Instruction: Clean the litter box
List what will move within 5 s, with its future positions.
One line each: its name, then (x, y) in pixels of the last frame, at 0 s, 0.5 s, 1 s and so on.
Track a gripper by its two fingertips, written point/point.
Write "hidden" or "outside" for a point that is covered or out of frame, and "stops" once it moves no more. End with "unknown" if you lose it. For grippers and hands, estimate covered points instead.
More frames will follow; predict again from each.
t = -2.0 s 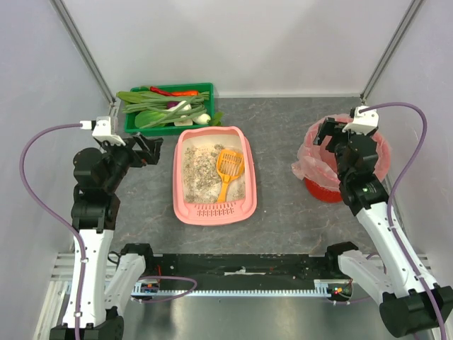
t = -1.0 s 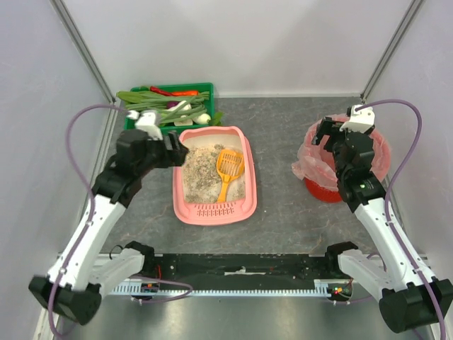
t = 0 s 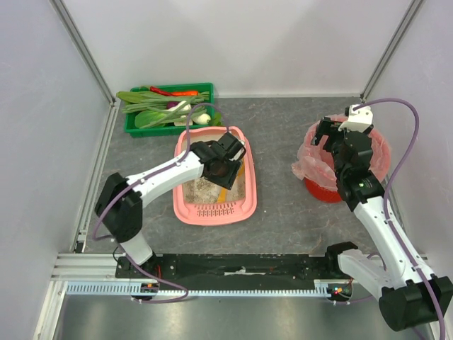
yellow slotted litter scoop: (229, 172) (229, 172) (229, 172) (229, 172) (228, 171) (228, 168) (225, 165) (214, 172) (209, 177) (209, 181) (203, 179)
robot's left gripper: (217, 182)/(229, 187) (222, 185)/(233, 188) (219, 188)/(229, 191) (221, 190)/(228, 192) (222, 188)/(226, 189) (221, 180)/(226, 182) (215, 176)/(219, 178) (201, 183)/(205, 184) (195, 189)/(200, 190) (199, 193)/(204, 194) (189, 194)/(194, 195)
robot's right gripper: (318, 126)/(346, 130) (318, 126)/(345, 130) (317, 126)/(344, 130) (316, 127)/(343, 130) (315, 127)/(342, 130) (315, 127)/(342, 130) (315, 127)/(342, 130) (315, 128)/(342, 131) (314, 129)/(341, 132) (316, 129)/(342, 132) (280, 134)/(301, 128)

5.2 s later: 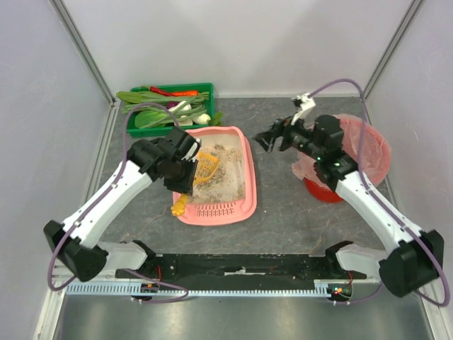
yellow slotted litter scoop: (199, 177) (204, 177) (206, 176) (208, 177) (210, 174) (212, 171) (209, 176) (202, 187) (205, 192) (208, 196) (210, 188)
robot's left gripper: (186, 192)/(191, 194) (190, 196)/(195, 198) (193, 194)/(197, 197) (189, 195)/(202, 202) (187, 200)/(199, 206) (191, 201)/(196, 204) (191, 203)/(197, 206) (185, 215)/(192, 216) (208, 202)/(215, 201) (198, 218)/(205, 217) (200, 206)/(207, 205)
robot's right gripper: (253, 136)/(269, 128) (219, 152)/(229, 147) (213, 167)/(217, 163) (213, 165)/(213, 165) (216, 157)/(216, 157) (218, 160)/(218, 160) (216, 161)/(222, 158) (246, 134)/(259, 127) (291, 105)/(313, 106) (292, 118)/(314, 121) (292, 124)/(315, 126)

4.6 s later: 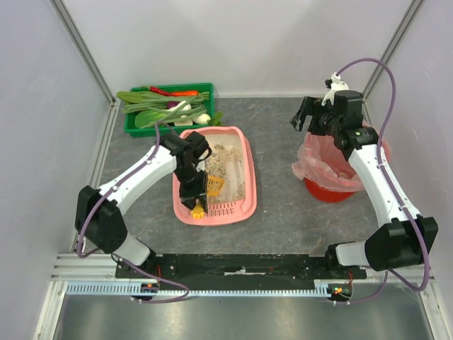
yellow slotted litter scoop: (209, 193) (210, 187) (211, 185) (211, 179) (209, 175) (209, 173) (215, 169) (220, 165) (219, 165) (218, 164) (213, 164)
robot's left gripper: (199, 213)/(206, 212) (201, 207)/(209, 205) (203, 210)/(210, 208) (201, 196)/(208, 195) (200, 193)/(206, 193) (196, 195)/(202, 196) (203, 188)/(210, 189) (207, 184)/(213, 185) (208, 187)/(214, 188) (206, 188)/(212, 189) (202, 181)/(208, 183)
robot's right gripper: (292, 121)/(314, 124) (293, 124)/(315, 126) (295, 125)/(318, 126) (298, 126)/(321, 128) (299, 127)/(322, 131) (300, 126)/(323, 130) (300, 125)/(323, 129) (300, 123)/(324, 128) (301, 122)/(324, 127) (301, 122)/(324, 127) (297, 124)/(321, 128)

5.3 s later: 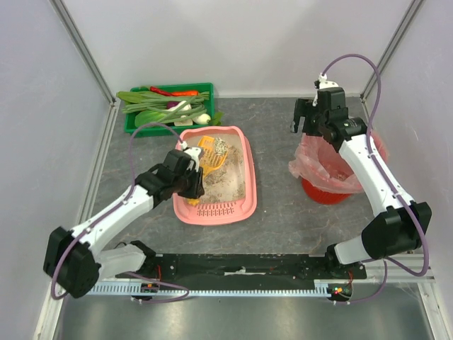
yellow slotted litter scoop: (210, 164) (208, 165) (206, 170) (205, 175) (203, 180) (207, 181) (208, 179) (208, 177) (204, 170) stops
red bucket with pink bag liner: (338, 161) (340, 152) (340, 152) (340, 152) (340, 152) (340, 152) (340, 152) (340, 152) (338, 152) (325, 153) (308, 151)
robot's left gripper: (197, 190)/(203, 192) (198, 192)/(204, 194) (202, 200)/(207, 200) (198, 206)/(204, 206) (193, 208)/(198, 208) (195, 208)/(201, 209) (196, 206)/(202, 206) (196, 204)/(202, 204) (194, 196)/(200, 196) stops
robot's right gripper: (292, 126)/(316, 128) (282, 127)/(306, 127) (282, 128)/(306, 128) (282, 128)/(306, 127) (281, 128)/(305, 128) (283, 127)/(307, 127) (286, 126)/(311, 125) (296, 133)/(323, 134) (286, 152)/(310, 151) (277, 146)/(292, 145) (262, 147)/(274, 145)

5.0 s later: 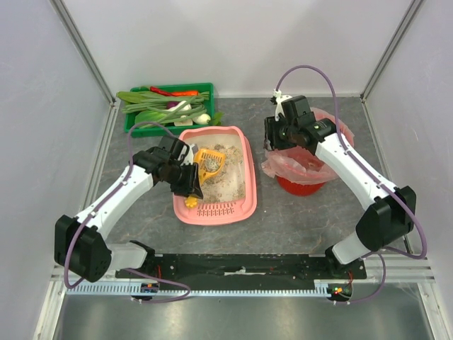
yellow slotted litter scoop: (207, 171) (207, 171) (222, 138) (264, 120) (288, 118) (293, 123) (297, 125) (293, 124) (295, 131) (293, 134) (292, 138)
robot's left gripper: (196, 197)/(202, 197) (194, 198)/(200, 198) (205, 169)/(212, 170) (244, 149)/(251, 152) (263, 143)/(269, 147) (262, 144)/(266, 150) (264, 133)/(265, 140) (259, 127)/(260, 134) (260, 133)/(261, 141) (259, 140)/(259, 148) (249, 132)/(249, 140)
robot's right gripper: (263, 147)/(276, 145) (258, 141)/(280, 137) (281, 116)/(308, 115) (310, 110)/(340, 115) (335, 116)/(365, 125) (330, 128)/(359, 137) (337, 129)/(367, 141) (348, 129)/(377, 143) stops

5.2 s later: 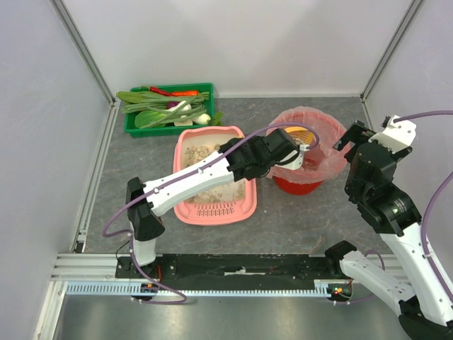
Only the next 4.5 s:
yellow slotted litter scoop: (291, 140) (292, 141) (292, 138) (292, 128) (292, 117) (265, 114) (214, 159) (214, 173) (212, 163) (207, 167)
robot's left gripper: (251, 137)/(251, 145) (256, 135)/(256, 143) (250, 136)/(249, 143) (253, 126)/(253, 133) (258, 115)/(259, 122) (229, 133)/(234, 140) (193, 187)/(200, 190) (199, 194)/(206, 195) (203, 179)/(210, 178) (199, 187)/(205, 185)
robot's right gripper: (349, 130)/(379, 144) (331, 137)/(360, 147) (328, 136)/(355, 146) (321, 132)/(347, 139) (329, 129)/(355, 137) (330, 118)/(357, 127) (320, 118)/(345, 126) (322, 119)/(348, 128) (325, 122)/(351, 131) (324, 124)/(351, 133)

